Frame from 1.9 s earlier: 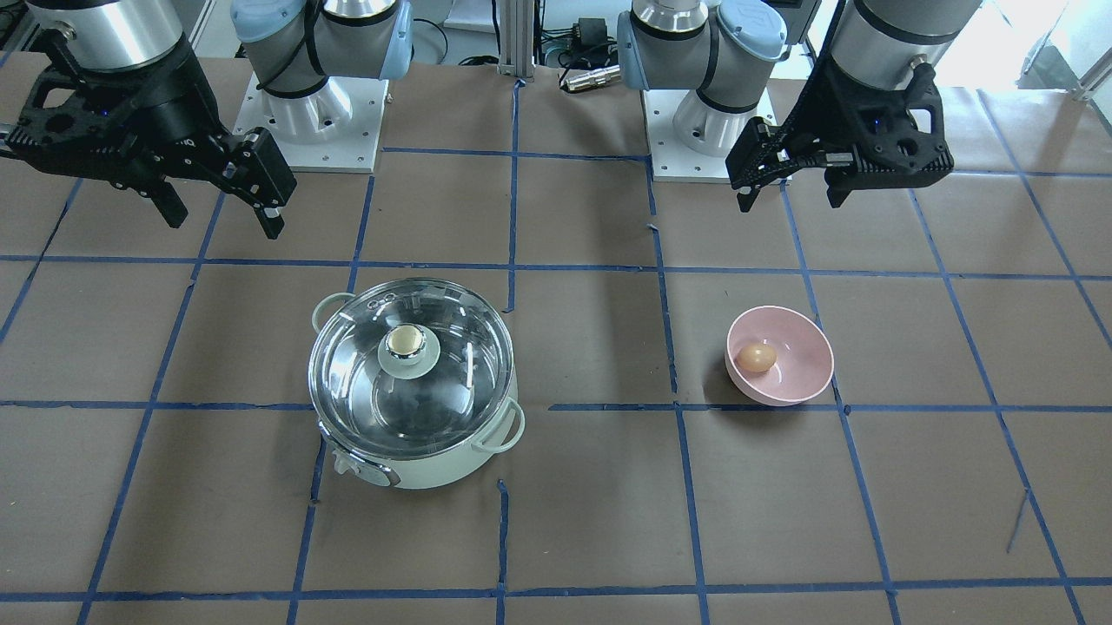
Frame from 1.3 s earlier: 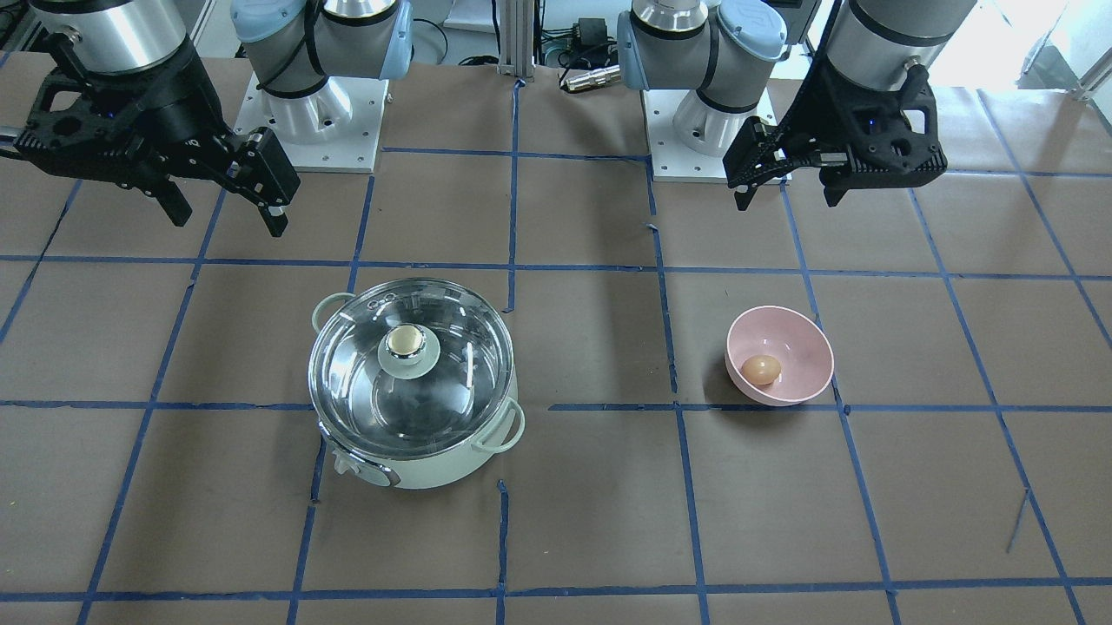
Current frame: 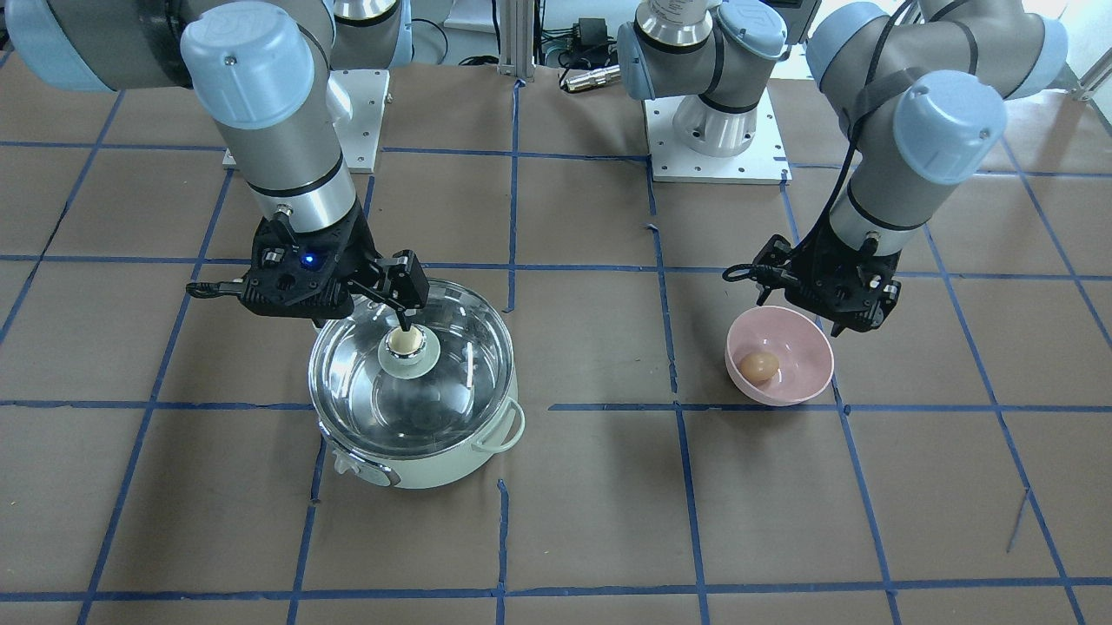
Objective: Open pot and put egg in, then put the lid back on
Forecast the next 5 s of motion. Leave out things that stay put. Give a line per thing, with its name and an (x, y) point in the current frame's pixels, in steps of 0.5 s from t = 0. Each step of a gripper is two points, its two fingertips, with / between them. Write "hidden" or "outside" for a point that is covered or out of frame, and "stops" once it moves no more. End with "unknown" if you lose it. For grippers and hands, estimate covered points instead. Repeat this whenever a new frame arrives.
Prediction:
glass pot lid: (412, 366) (412, 366) (412, 366) (412, 366) (364, 358) (308, 348) (252, 339) (201, 319) (166, 304) (168, 296) (172, 293)
robot's left gripper: (830, 328)/(762, 300) (821, 348)/(763, 312) (819, 357)/(764, 320) (802, 362)/(751, 322) (797, 371)/(748, 330) (799, 375)/(751, 336) (792, 379)/(745, 339) (790, 383)/(744, 342) (785, 384)/(739, 343) (779, 386)/(734, 344) (773, 384)/(736, 349)
robot's right gripper: (409, 324)/(331, 321) (449, 338)/(375, 337) (455, 346)/(388, 348) (445, 351)/(378, 353) (432, 355)/(388, 356) (408, 358)/(367, 358) (273, 330)/(221, 326) (204, 299)/(151, 294) (173, 297)/(120, 291) (180, 288)/(127, 282) (182, 285)/(129, 280)

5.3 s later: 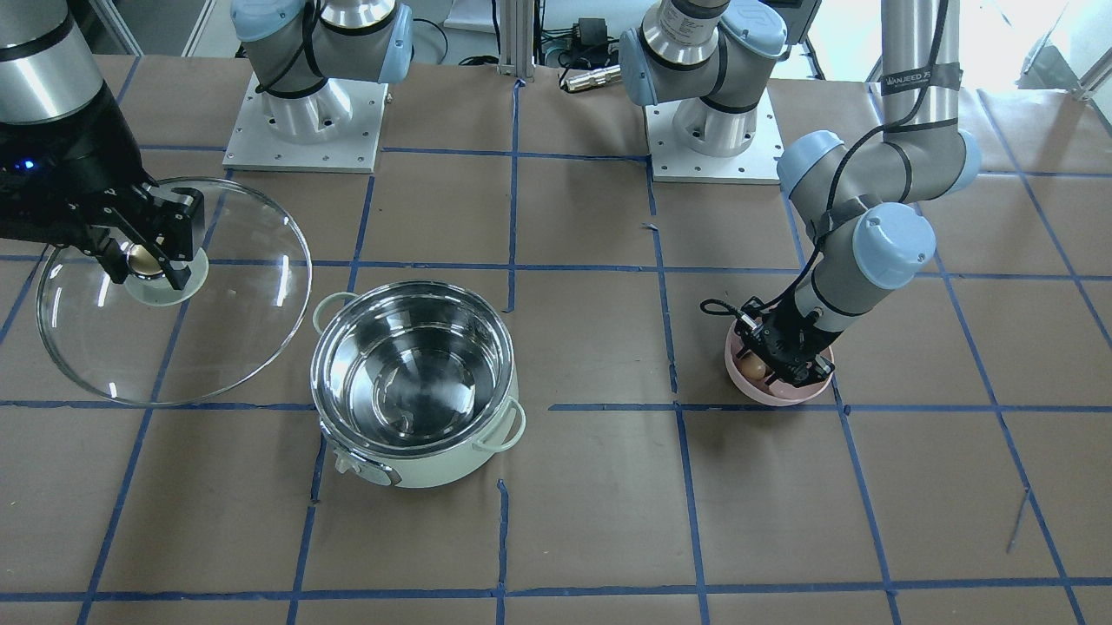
glass pot lid: (175, 292) (175, 292) (175, 292) (178, 289) (180, 286) (175, 285) (167, 285) (155, 284) (144, 283) (153, 281) (171, 278)
brown egg: (754, 365) (754, 365) (754, 365) (764, 359) (774, 354) (721, 349) (643, 344) (561, 368) (479, 392) (452, 408) (446, 420)
robot's left gripper: (767, 380)/(739, 354) (764, 378)/(740, 356) (765, 378)/(741, 356) (778, 380)/(752, 358) (796, 369)/(765, 350) (745, 356)/(709, 342) (664, 349)/(625, 343) (566, 353)/(526, 352) (486, 386)/(446, 388) (461, 410)/(421, 413) (461, 424)/(422, 428)
robot's right gripper: (185, 283)/(133, 278) (186, 284)/(134, 278) (186, 284)/(134, 279) (187, 282)/(136, 277) (191, 278)/(140, 273) (188, 277)/(136, 272) (179, 277)/(127, 272) (167, 278)/(115, 272) (153, 277)/(100, 272) (155, 276)/(102, 271) (175, 271)/(124, 267)

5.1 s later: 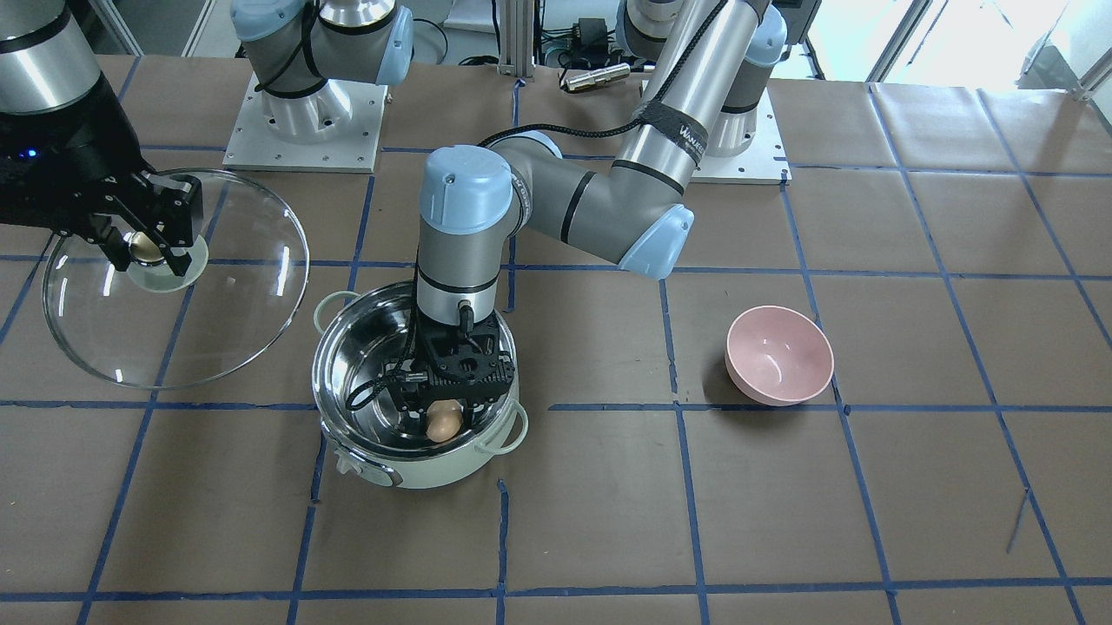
glass pot lid: (175, 278) (193, 278) (231, 288) (321, 323) (412, 358) stops
robot's left gripper: (462, 424)/(423, 428) (477, 407)/(403, 413) (565, 378)/(485, 385) (709, 259)/(628, 265) (786, 201)/(705, 211) (788, 196)/(708, 206) (792, 197)/(712, 207) (800, 200)/(716, 203) stops
robot's right gripper: (187, 270)/(136, 266) (197, 270)/(147, 266) (239, 272)/(190, 270) (344, 311)/(297, 311) (429, 344)/(385, 345) stops

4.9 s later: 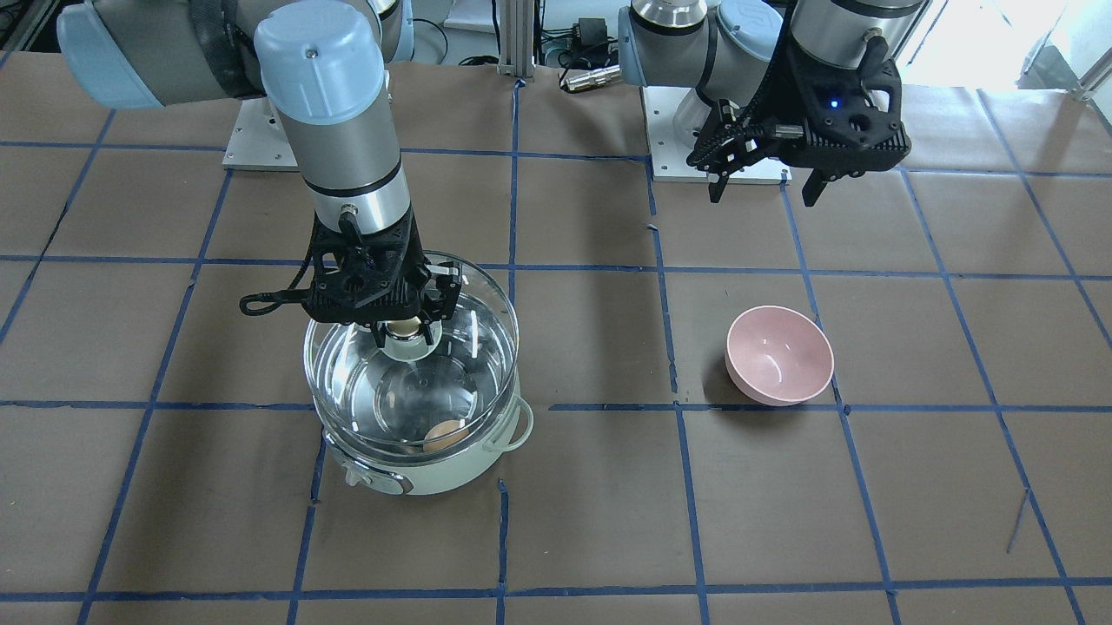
robot's right gripper: (432, 337)/(390, 339) (430, 343)/(388, 345) (429, 350)/(389, 352) (430, 353)/(390, 355) (430, 353)/(390, 355) (430, 353)/(390, 355) (431, 353)/(391, 355) (431, 353)/(391, 355) (431, 353)/(390, 355) (434, 353)/(388, 355) (410, 360)/(350, 361)

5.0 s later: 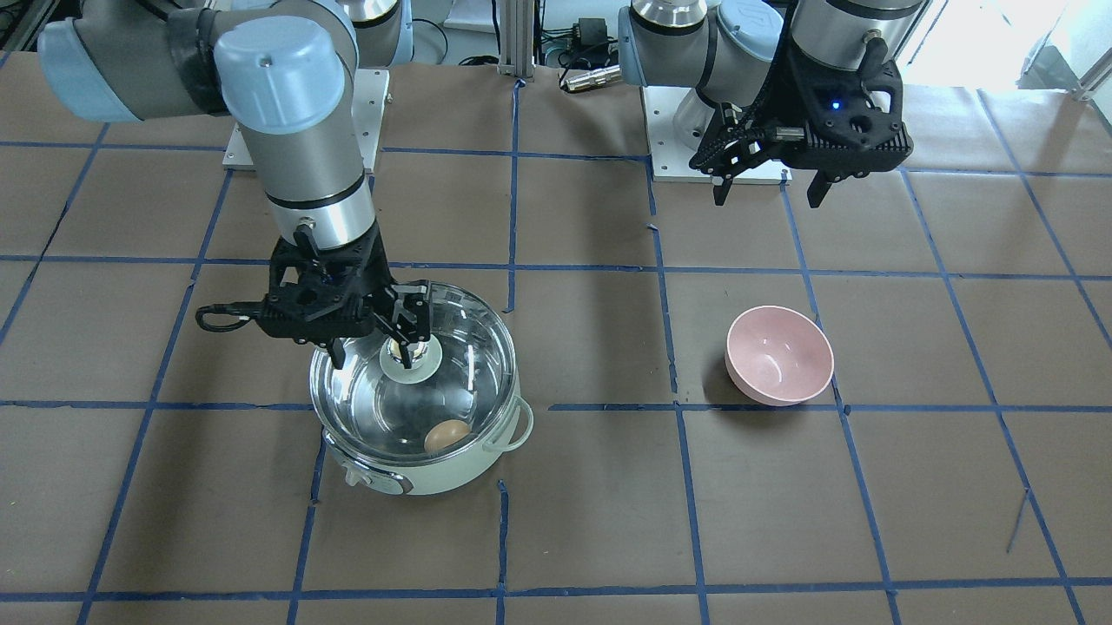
robot's right gripper: (410, 360)/(350, 361) (324, 307)/(232, 301) (289, 261)/(194, 251) (289, 251)/(194, 242) (291, 244)/(197, 235) (304, 218)/(214, 209) (306, 215)/(215, 206) (304, 215)/(213, 206) (322, 211)/(234, 205) stops

